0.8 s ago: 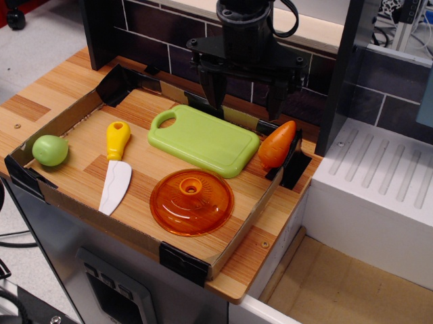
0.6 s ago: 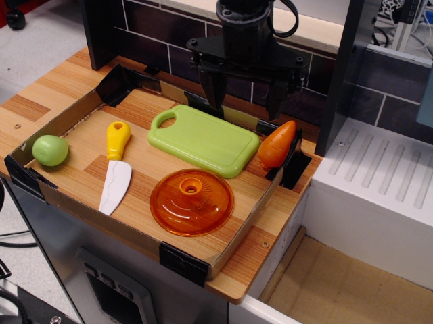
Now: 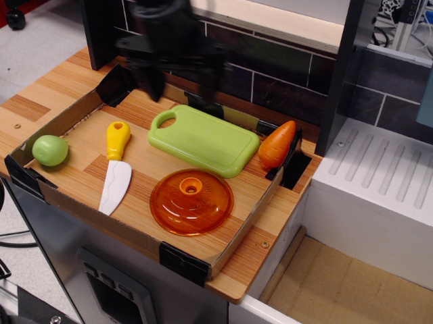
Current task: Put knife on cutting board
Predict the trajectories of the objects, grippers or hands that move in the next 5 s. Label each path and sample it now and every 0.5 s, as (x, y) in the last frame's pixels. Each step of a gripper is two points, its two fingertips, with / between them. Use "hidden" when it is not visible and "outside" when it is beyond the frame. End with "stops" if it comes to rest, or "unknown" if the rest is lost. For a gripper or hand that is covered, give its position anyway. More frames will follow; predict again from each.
toy knife with yellow handle: (116, 167) (116, 167) (116, 167) (116, 167) (116, 168) (116, 164) (104, 101) (146, 86) (184, 116) (195, 131) (191, 130)
black robot gripper: (156, 101)/(208, 105) (110, 97)/(159, 95) (93, 118)/(144, 117) (90, 139)/(140, 139) (95, 152)/(137, 151) (96, 147)/(125, 146) (80, 92)/(112, 88) (115, 84)/(144, 74) (150, 112)/(179, 102) (159, 123)/(191, 111) (154, 117)/(189, 105)

